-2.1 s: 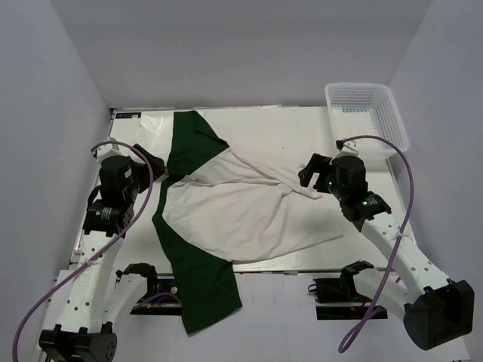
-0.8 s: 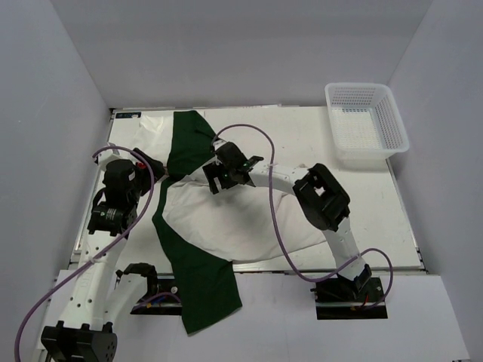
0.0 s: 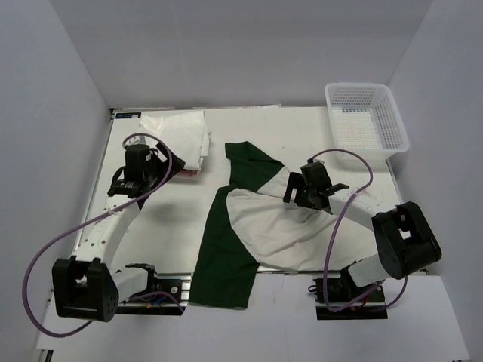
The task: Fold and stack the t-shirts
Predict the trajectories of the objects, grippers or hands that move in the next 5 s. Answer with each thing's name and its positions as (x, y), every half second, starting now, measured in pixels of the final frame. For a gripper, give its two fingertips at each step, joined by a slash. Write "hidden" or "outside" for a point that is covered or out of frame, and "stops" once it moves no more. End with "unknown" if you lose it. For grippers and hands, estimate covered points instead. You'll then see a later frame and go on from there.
stack of folded t-shirts: (170, 143) (170, 143) (170, 141) (161, 130) (151, 120) (146, 115) (143, 113) stops
robot's left gripper: (166, 177)/(184, 163) (184, 193)/(202, 185) (187, 180)/(204, 171) (174, 163)/(190, 151) (166, 153)/(179, 139) (160, 146)/(171, 129) (157, 141)/(166, 124) (157, 142)/(166, 124) (169, 152)/(185, 139) (190, 125)/(207, 120) (182, 122)/(200, 117)
robot's right gripper: (284, 199)/(305, 203) (286, 201)/(307, 205) (285, 192)/(306, 195) (287, 185)/(309, 188) (289, 187)/(311, 190) (291, 187)/(313, 190) (294, 188)/(316, 191) (294, 187)/(316, 191) (295, 180)/(317, 183) stops

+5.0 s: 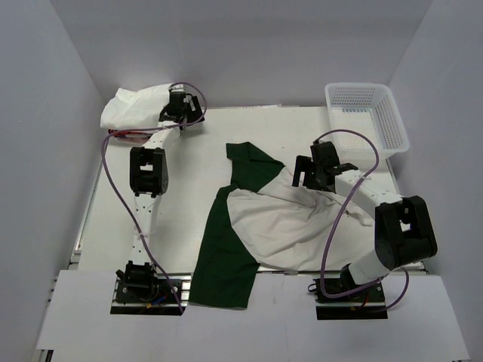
white t-shirt with green sleeves: (274, 228) (274, 228) (274, 228) (274, 228) (273, 223) (263, 205) (241, 187) (239, 185) (240, 183) (240, 171) (237, 148)
robot's left gripper: (181, 122)/(199, 116) (172, 118)/(189, 110) (175, 114)/(193, 106) (224, 131)/(244, 133) (234, 198)/(255, 202) (205, 149)/(224, 143) (185, 179)/(206, 171) (158, 244)/(177, 227) (171, 229)/(172, 227) (168, 179)/(168, 179) (116, 102)/(116, 102)
robot's right gripper: (295, 183)/(316, 186) (294, 185)/(316, 188) (294, 184)/(315, 187) (305, 178)/(327, 184) (312, 204)/(334, 211) (308, 188)/(331, 194) (308, 212)/(330, 219) (301, 238)/(322, 246) (303, 238)/(311, 241) (315, 193)/(315, 193) (354, 128)/(354, 128)

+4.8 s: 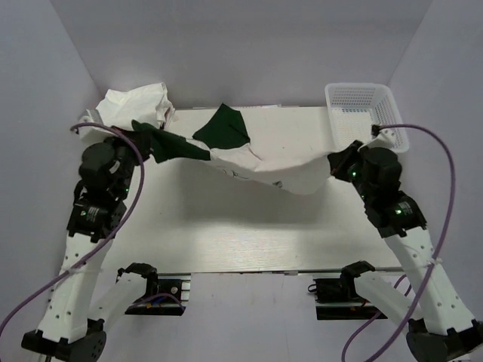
white t-shirt with green sleeves: (237, 154) (231, 163) (214, 206) (237, 210) (238, 224) (238, 226) (238, 215) (239, 180) (239, 174) stops
robot's left gripper: (148, 129)/(148, 129) (51, 81)/(51, 81) outside (164, 76)/(164, 76) (169, 120)/(190, 114) (170, 167)/(192, 160) (179, 158)/(199, 152) (187, 128)/(206, 123) (171, 152)/(193, 142) (179, 257)/(199, 244) (185, 273)/(198, 265)
robot's right gripper: (331, 155)/(331, 155) (393, 118)/(393, 118) (438, 122)/(438, 122) (318, 126)/(318, 126) (291, 142)/(312, 144) (287, 172)/(308, 174) (283, 165)/(303, 168) (285, 130)/(304, 135) (279, 144)/(300, 146) (282, 166)/(301, 171) (284, 169)/(303, 175)

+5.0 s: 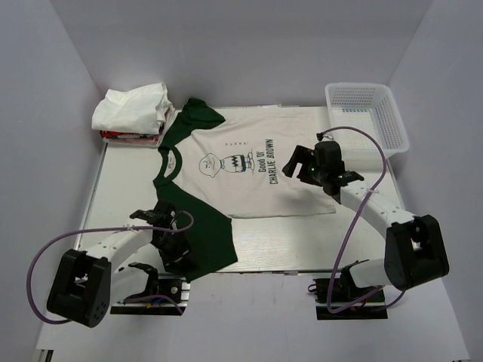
white t-shirt with green sleeves: (239, 174) (239, 174) (239, 174) (240, 175) (242, 175) (244, 165) (246, 157) (246, 151) (246, 151) (246, 151) (245, 164)
robot's left gripper: (185, 273)/(198, 265) (198, 257)/(198, 257) (200, 253)/(200, 253) (199, 255)/(199, 255) (201, 253)/(201, 253) (219, 212)/(219, 212) (208, 155)/(208, 155) (197, 133)/(197, 133) (191, 137)/(206, 126) (191, 149)/(206, 140) (186, 187)/(202, 176)
robot's right gripper: (284, 169)/(303, 175) (300, 184)/(320, 192) (318, 209)/(336, 219) (322, 205)/(332, 211) (328, 219)/(328, 219) (324, 199)/(324, 199) (324, 174)/(324, 174) (325, 159)/(325, 159) (310, 157)/(330, 165) (295, 168)/(315, 174) (295, 183)/(315, 189)

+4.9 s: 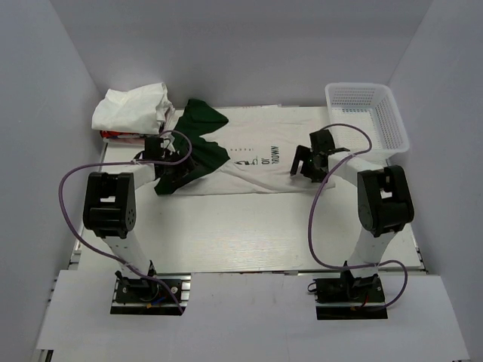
white t-shirt with green sleeves: (246, 152) (242, 201) stops
robot's left gripper: (188, 181)/(204, 171) (171, 223)/(189, 209) (159, 206)/(177, 190) (158, 213)/(178, 199) (157, 212)/(177, 198) (158, 212)/(178, 198) (158, 212)/(178, 199) (159, 213)/(180, 200) (160, 214)/(180, 200) (161, 196)/(181, 182) (170, 152)/(188, 141)
robot's right gripper: (293, 175)/(313, 181) (295, 225)/(318, 225) (218, 178)/(235, 170) (188, 197)/(203, 188) (197, 191)/(197, 191) (190, 190)/(206, 178) (203, 191)/(223, 181) (191, 199)/(207, 188) (198, 196)/(213, 190) (205, 185)/(221, 178) (281, 139)/(303, 142)

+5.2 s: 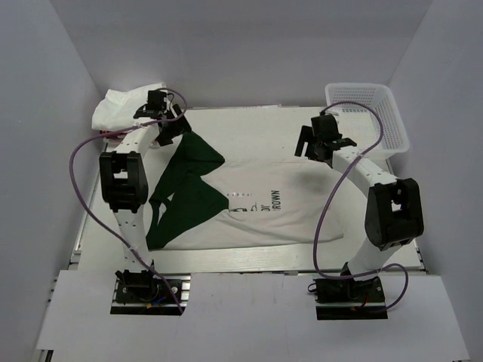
white t-shirt with green sleeves: (241, 201) (241, 201) (241, 201) (241, 201) (241, 201) (241, 201) (242, 203) (243, 211) (245, 217) stops
robot's left gripper: (173, 142)/(190, 132) (183, 143)/(190, 139) (191, 142)/(191, 142) (190, 134)/(190, 134) (189, 145)/(189, 145) (189, 156)/(189, 156) (178, 161)/(178, 161) (177, 209)/(177, 209) (182, 230)/(182, 230) (181, 245)/(197, 232) (180, 218)/(197, 206)
robot's right gripper: (299, 151)/(321, 156) (300, 155)/(322, 159) (306, 158)/(327, 163) (302, 154)/(322, 160) (300, 151)/(318, 160) (309, 158)/(309, 158) (314, 157)/(314, 157) (321, 174)/(321, 174) (325, 190)/(325, 190) (326, 193)/(326, 193) (333, 203)/(339, 206)

